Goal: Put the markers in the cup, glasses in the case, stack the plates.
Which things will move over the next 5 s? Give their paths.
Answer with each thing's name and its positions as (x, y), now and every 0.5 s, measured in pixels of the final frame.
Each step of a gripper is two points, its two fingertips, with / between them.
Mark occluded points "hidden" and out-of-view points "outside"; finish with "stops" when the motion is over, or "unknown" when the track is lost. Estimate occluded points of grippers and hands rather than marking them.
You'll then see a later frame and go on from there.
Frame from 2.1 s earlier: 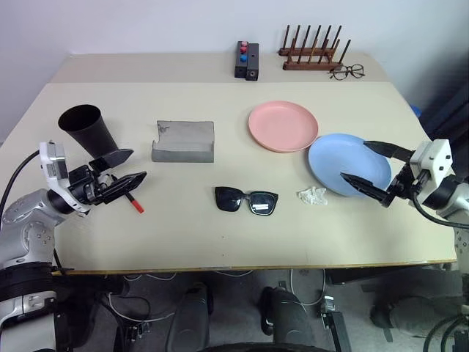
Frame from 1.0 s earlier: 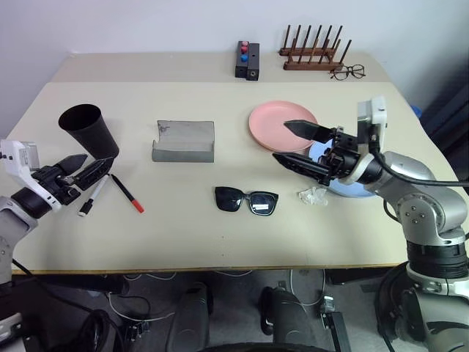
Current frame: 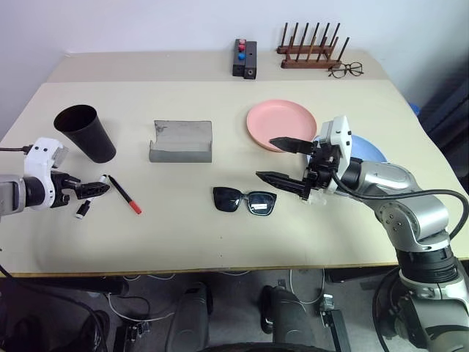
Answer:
white marker with black cap: (94, 195) (94, 195) (94, 195) (87, 199) (73, 182) (51, 119) (15, 49) (48, 72) (63, 93) (69, 104) (73, 111)
left gripper: (103, 186)/(110, 187) (111, 187)/(116, 189) (106, 186)/(111, 188) (94, 190)/(97, 192) (78, 172)/(81, 174) (50, 108)/(54, 110) (10, 38)/(15, 38) (44, 64)/(48, 64) (58, 83)/(62, 83) (63, 94)/(68, 94) (67, 101)/(73, 101)
right gripper: (269, 141)/(256, 173) (273, 142)/(258, 174) (277, 143)/(262, 175) (277, 143)/(263, 174) (279, 141)/(264, 173) (281, 133)/(265, 164) (284, 118)/(266, 148) (286, 122)/(267, 152) stops

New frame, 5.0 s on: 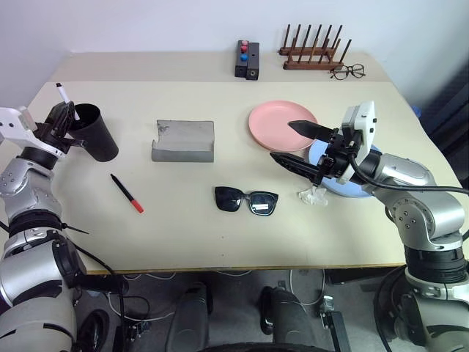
white marker with black cap: (73, 111) (100, 135) hidden hidden (100, 135) (100, 135) (100, 135) (100, 135) hidden hidden (100, 135)
black marker with red cap: (128, 194) (128, 194) (128, 194) (128, 194) (128, 194) (128, 194) (129, 194) (132, 183) (128, 147) (96, 88) (49, 57)
left gripper: (67, 101)/(73, 101) (48, 89)/(84, 92) (81, 91)/(116, 94) (108, 139)/(136, 145) (110, 180)/(132, 194) (107, 176)/(125, 183) (121, 184)/(126, 186) (126, 169)/(130, 170) (124, 124)/(129, 125) (90, 62)/(95, 63) (39, 28)/(45, 29)

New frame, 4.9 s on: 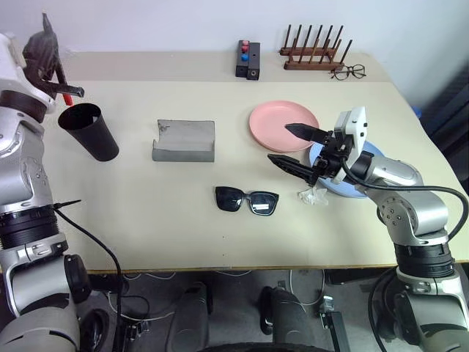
black marker with red cap: (57, 60) (16, 45) (0, 31) (7, 60) (32, 78) (50, 96) (59, 108) hidden hidden hidden hidden
left gripper: (48, 32)/(54, 32) (4, 13)/(10, 15) (0, 4)/(0, 4) (0, 37)/(0, 37) (16, 56)/(22, 56) (38, 79)/(43, 79) (40, 86)/(52, 85) (26, 85)/(69, 84) (60, 57)/(100, 65) (180, 115)/(196, 139) (189, 135)/(201, 158)
right gripper: (284, 126)/(267, 155) (282, 121)/(265, 152) (281, 117)/(264, 148) (282, 111)/(265, 143) (281, 112)/(265, 144) (281, 112)/(265, 144) (282, 113)/(265, 144) (282, 112)/(265, 144) (282, 112)/(265, 144) (287, 116)/(267, 147) (291, 114)/(271, 144)

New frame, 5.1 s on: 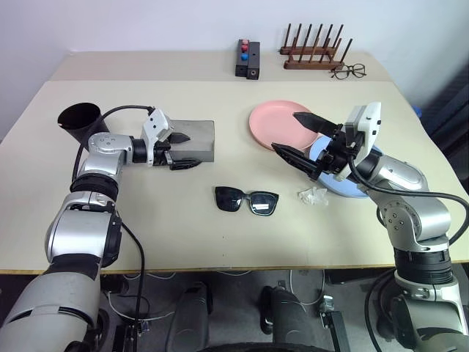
gray glasses case: (184, 142) (184, 142) (183, 144) (177, 153) (160, 174) (164, 199) (176, 209) (180, 207) (182, 207) stops
left gripper: (191, 139)/(202, 161) (192, 147)/(197, 157) (192, 150)/(196, 158) (189, 160)/(191, 164) (169, 183)/(171, 187) (172, 211)/(173, 215) (184, 225)/(186, 230) (191, 218)/(191, 239) (211, 196)/(210, 228) (242, 167)/(241, 198) (257, 186)/(249, 213)
right gripper: (292, 114)/(271, 144) (295, 114)/(274, 144) (304, 115)/(282, 144) (304, 112)/(282, 142) (302, 113)/(280, 142) (300, 113)/(279, 142) (300, 114)/(279, 144) (300, 118)/(281, 148) (307, 138)/(291, 171) (319, 168)/(307, 205) (324, 169)/(309, 206)

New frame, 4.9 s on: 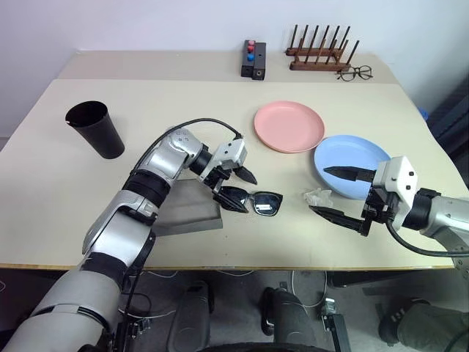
black sunglasses: (251, 201) (251, 201) (252, 203) (255, 197) (260, 186) (243, 163) (210, 162) (187, 193) (184, 210) (186, 214) (187, 217)
left gripper: (257, 184)/(248, 212) (258, 192)/(253, 216) (255, 196)/(251, 208) (260, 192)/(258, 197) (263, 180)/(262, 184) (246, 158)/(245, 161) (214, 156)/(213, 160) (192, 187)/(191, 191) (190, 205)/(188, 209) (192, 211)/(190, 215) (192, 214)/(191, 218)
right gripper: (323, 169)/(309, 206) (328, 169)/(311, 204) (330, 164)/(310, 200) (329, 162)/(309, 197) (328, 160)/(308, 195) (325, 158)/(305, 193) (322, 157)/(303, 192) (317, 156)/(299, 191) (318, 159)/(300, 193) stops

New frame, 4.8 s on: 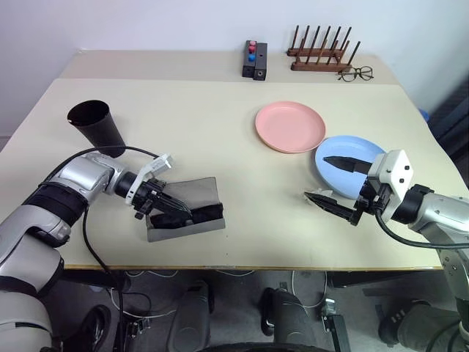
left gripper: (192, 213)/(191, 217) (192, 216)/(191, 219) (193, 209)/(189, 221) (194, 203)/(187, 223) (192, 196)/(184, 220) (187, 180)/(182, 194) (181, 164)/(180, 167) (189, 174)/(188, 177) (186, 196)/(185, 199) (192, 170)/(191, 174) (188, 178)/(187, 182)
right gripper: (322, 158)/(304, 193) (314, 163)/(298, 200) (314, 163)/(298, 200) (314, 163)/(298, 200) (314, 165)/(297, 202) (313, 165)/(297, 201) (313, 164)/(297, 201) (313, 164)/(296, 200) (313, 162)/(297, 197) (314, 159)/(297, 195) (315, 158)/(298, 194)

